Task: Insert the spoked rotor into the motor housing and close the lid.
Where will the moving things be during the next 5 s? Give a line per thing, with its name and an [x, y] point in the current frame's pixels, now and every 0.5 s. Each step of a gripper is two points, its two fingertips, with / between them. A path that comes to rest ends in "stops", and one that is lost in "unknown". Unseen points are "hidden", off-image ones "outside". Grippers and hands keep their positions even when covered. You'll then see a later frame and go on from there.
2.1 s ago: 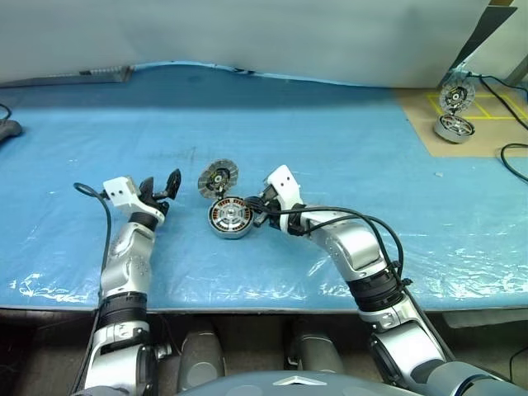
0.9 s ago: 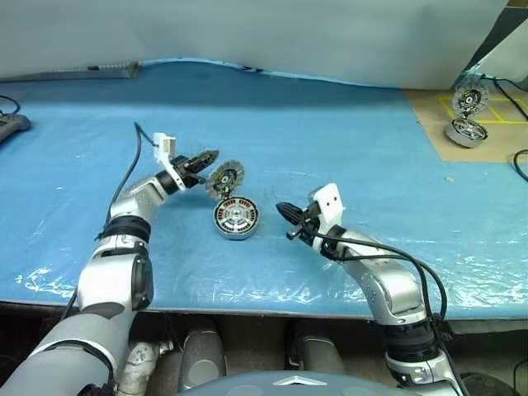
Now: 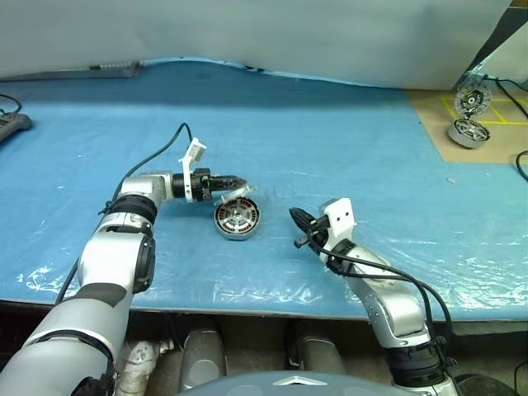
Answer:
round metal motor housing: [237, 218] [237, 218] [237, 218] [235, 219] [234, 219] [228, 209] stops
round metal motor lid: [236, 194] [241, 208] [240, 210] [237, 212] [235, 212] [227, 203] stops
left gripper: [247, 181]/[243, 184] [234, 172]/[230, 175] [204, 204]/[202, 208] [202, 212]/[201, 216] [207, 220]/[205, 223] [211, 220]/[210, 224] [211, 219]/[209, 223] [209, 219]/[208, 223] [211, 222]/[209, 225] [210, 226]/[209, 230] [197, 220]/[196, 224]
right gripper: [290, 210]/[293, 207] [294, 199]/[297, 197] [262, 193]/[266, 189] [226, 213]/[242, 191] [224, 218]/[240, 194] [213, 209]/[232, 186] [212, 210]/[230, 188] [213, 211]/[230, 190] [214, 211]/[231, 189] stops

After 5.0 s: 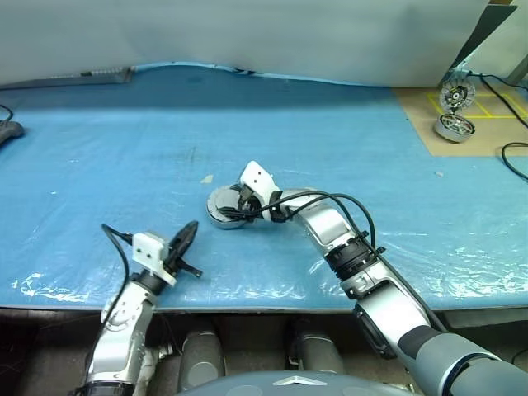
right gripper: [218, 210]/[232, 187] [216, 210]/[231, 188] [215, 212]/[230, 195] [215, 215]/[230, 199] [216, 216]/[231, 199] [216, 216]/[232, 198] [215, 214]/[230, 198] [217, 214]/[232, 198] [217, 214]/[227, 200] [215, 215]/[223, 200] [209, 215]/[222, 200]

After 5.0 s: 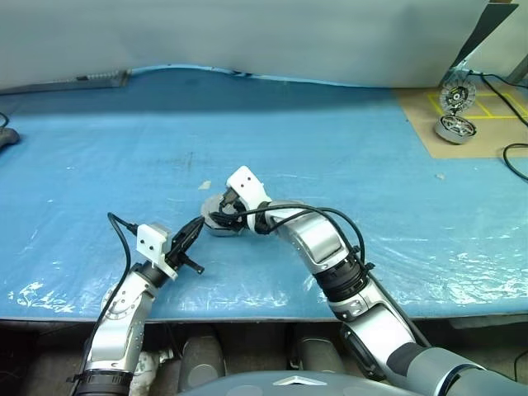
round metal motor housing: [223, 216] [222, 215] [222, 215] [225, 215] [227, 215] [230, 215] [229, 215] [228, 215] [228, 215] [232, 215] [234, 213]
round metal motor lid: [223, 212] [222, 211] [222, 210] [225, 210] [227, 210] [230, 210] [229, 210] [228, 210] [228, 210] [232, 210] [234, 209]
left gripper: [204, 216]/[202, 220] [204, 217]/[202, 221] [204, 217]/[202, 221] [191, 218]/[189, 222] [179, 219]/[177, 223] [162, 215]/[159, 219] [181, 210]/[178, 213] [200, 204]/[196, 207] [215, 203]/[210, 206] [219, 203]/[214, 206] [220, 201]/[216, 205]
right gripper: [209, 215]/[222, 200] [208, 215]/[221, 202] [207, 214]/[220, 202] [210, 215]/[223, 203] [213, 215]/[225, 203] [216, 216]/[228, 204] [216, 216]/[227, 203] [215, 215]/[226, 203] [215, 216]/[229, 203] [227, 219]/[246, 202] [255, 219]/[279, 207]

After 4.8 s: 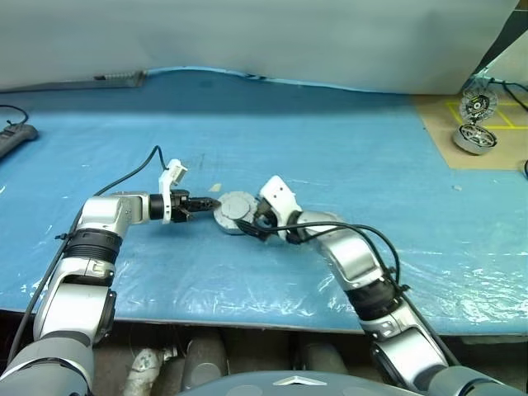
round metal motor housing: [235, 215] [234, 213] [234, 213] [233, 213] [231, 212] [229, 212] [230, 196] [228, 161] [219, 150] [218, 159] [216, 167]
round metal motor lid: [235, 210] [234, 208] [234, 208] [232, 207] [230, 207] [228, 206] [229, 191] [228, 156] [219, 143] [218, 153] [216, 163]
left gripper: [221, 203]/[216, 206] [221, 200]/[217, 203] [221, 200]/[216, 204] [218, 201]/[214, 204] [216, 202]/[212, 205] [214, 202]/[210, 205] [212, 182]/[209, 193] [204, 160]/[207, 183] [205, 149]/[215, 176] [207, 148]/[216, 175] [210, 146]/[217, 175]
right gripper: [234, 220]/[257, 202] [258, 215]/[271, 214] [260, 202]/[266, 208] [255, 202]/[261, 209] [248, 204]/[253, 213] [240, 206]/[246, 218] [241, 192]/[247, 204] [241, 159]/[246, 173] [233, 146]/[239, 162] [231, 155]/[237, 169] [229, 164]/[235, 177]

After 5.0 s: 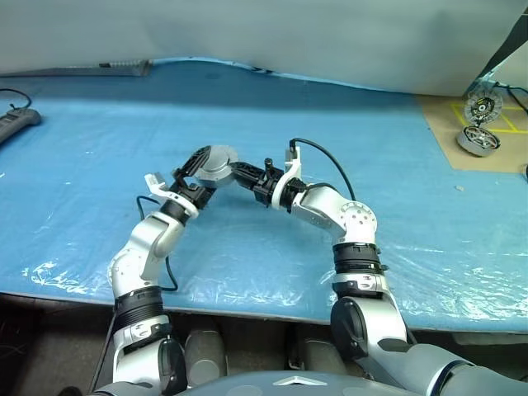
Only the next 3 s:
round metal motor housing: [216, 167] [212, 166] [213, 155] [218, 144] [223, 144] [211, 137] [207, 135]
round metal motor lid: [216, 163] [211, 161] [212, 151] [218, 140] [223, 141] [211, 133] [207, 131]
left gripper: [210, 146]/[217, 175] [225, 149]/[225, 171] [226, 142]/[224, 161] [233, 134]/[225, 150] [239, 137]/[222, 145] [230, 140]/[201, 147] [205, 179]/[179, 176]
right gripper: [229, 164]/[235, 177] [229, 165]/[235, 177] [247, 180]/[261, 182] [273, 205]/[302, 196] [277, 205]/[308, 197] [274, 206]/[304, 198] [325, 241]/[362, 236]

